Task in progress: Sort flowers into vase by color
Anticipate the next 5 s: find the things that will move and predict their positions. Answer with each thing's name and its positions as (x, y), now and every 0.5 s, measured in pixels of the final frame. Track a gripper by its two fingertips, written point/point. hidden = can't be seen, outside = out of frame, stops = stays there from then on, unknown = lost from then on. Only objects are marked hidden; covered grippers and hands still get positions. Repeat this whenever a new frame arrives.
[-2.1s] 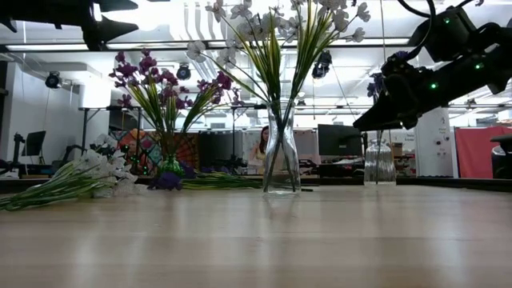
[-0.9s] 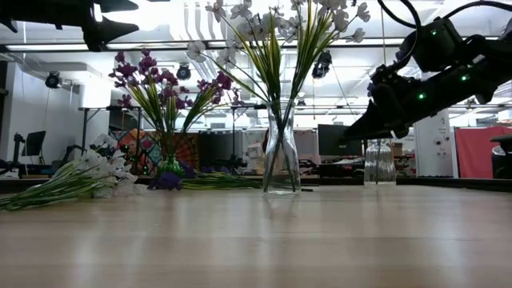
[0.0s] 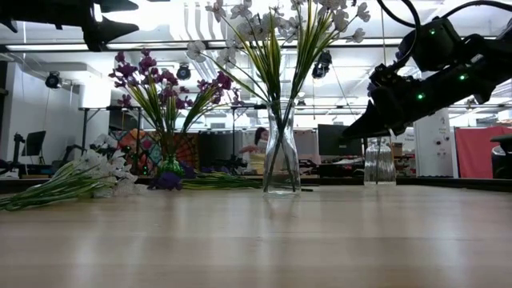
dark purple flower sprig: (212, 180) (212, 180) (212, 180) (212, 180) (212, 180) (216, 178) (219, 174) (239, 156) (247, 156) stops
robot's right gripper: (343, 133)/(348, 135) (342, 139)/(348, 140) (324, 169)/(330, 167) (311, 184)/(318, 181) (305, 188)/(309, 187) (306, 188)/(307, 188) (301, 177)/(301, 177) (317, 153)/(317, 153) (342, 164)/(343, 164) (341, 160)/(341, 160) (339, 159)/(339, 159)

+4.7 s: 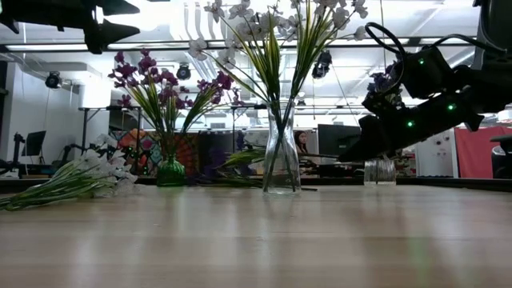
dark purple flower sprig: (248, 158) (249, 159) (249, 158) (267, 168) (302, 177) (326, 183) (330, 184) (329, 184) (324, 184) (318, 184) (316, 179)
robot's left gripper: (140, 31)/(142, 15) (140, 31)/(142, 15) (140, 31)/(142, 15) (140, 31)/(142, 15) (140, 32)/(142, 15) (140, 32)/(142, 15) (141, 34)/(143, 18) (142, 35)/(144, 19) (144, 39)/(146, 23) (148, 49)/(152, 33) (151, 54)/(155, 39)
robot's right gripper: (339, 159)/(339, 159) (339, 159)/(339, 159) (339, 158)/(339, 158) (356, 157)/(356, 158) (405, 147)/(405, 147) (443, 143)/(444, 143) (396, 137)/(400, 141) (366, 177)/(368, 176) (341, 192)/(346, 187) (331, 183)/(338, 180) (332, 193)/(335, 193)

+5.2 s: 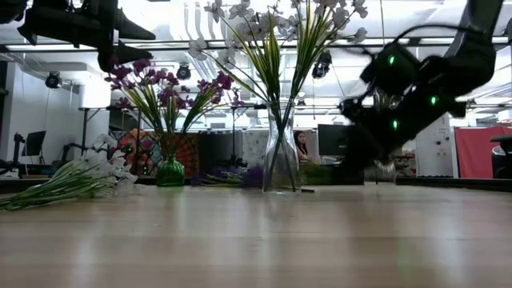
dark purple flower sprig: (317, 174) (336, 120) (338, 81) (330, 12) hidden hidden hidden hidden hidden hidden hidden
robot's left gripper: (151, 55)/(155, 40) (151, 55)/(155, 40) (154, 30)/(153, 13) outside outside outside outside outside outside outside outside
robot's right gripper: (332, 178)/(332, 178) (342, 126)/(342, 126) (349, 91)/(349, 91) (347, 16)/(347, 16) outside outside outside outside outside outside outside

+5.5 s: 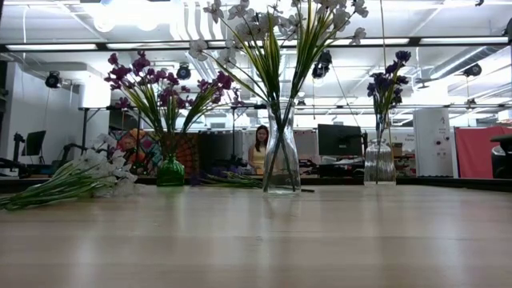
dark purple flower sprig: hidden hidden hidden hidden hidden hidden (346, 10) (357, 22) (367, 34) (374, 45) (370, 50)
robot's right gripper: outside outside outside outside outside outside (346, 36)/(346, 36) (360, 69)/(360, 69) (371, 70)/(371, 70) (372, 77)/(372, 77) (369, 82)/(370, 82)

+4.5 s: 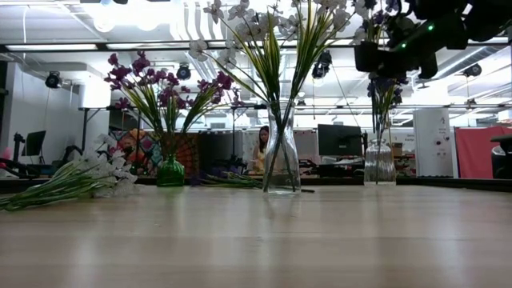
dark purple flower sprig: (374, 45) (370, 50) (369, 58) (367, 62) (366, 93) (357, 95) stops
robot's left gripper: outside outside outside outside outside (167, 0)/outside (137, 59)/(142, 43) (77, 107)/(92, 93) outside/(32, 145) outside/(36, 203) (3, 212)/(35, 214)
robot's right gripper: (372, 77)/(372, 77) (369, 82)/(370, 82) (371, 89)/(371, 89) (370, 92)/(371, 92) (365, 92)/(375, 92) (364, 99)/(379, 100) (375, 93)/(389, 94) (377, 86)/(390, 89) (377, 82)/(388, 86) (385, 83)/(395, 86) (402, 77)/(412, 81)

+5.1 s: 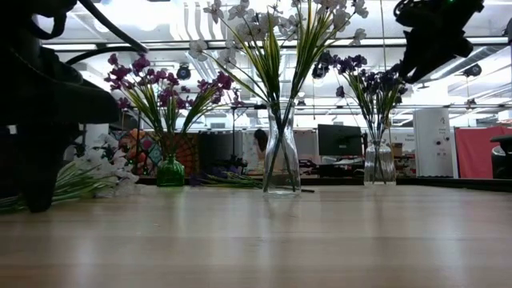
white flower sprig: (74, 182) (101, 166) (116, 102) hidden hidden hidden hidden hidden (175, 2) (186, 2) hidden
robot's left gripper: (5, 212)/(32, 214) (9, 199)/(12, 199) (44, 73)/(44, 73) outside outside outside outside outside outside outside outside
robot's right gripper: (402, 76)/(413, 80) (403, 76)/(414, 80) (407, 81)/(416, 85) (390, 50)/(395, 61) (378, 3)/(380, 21) outside outside outside outside outside outside

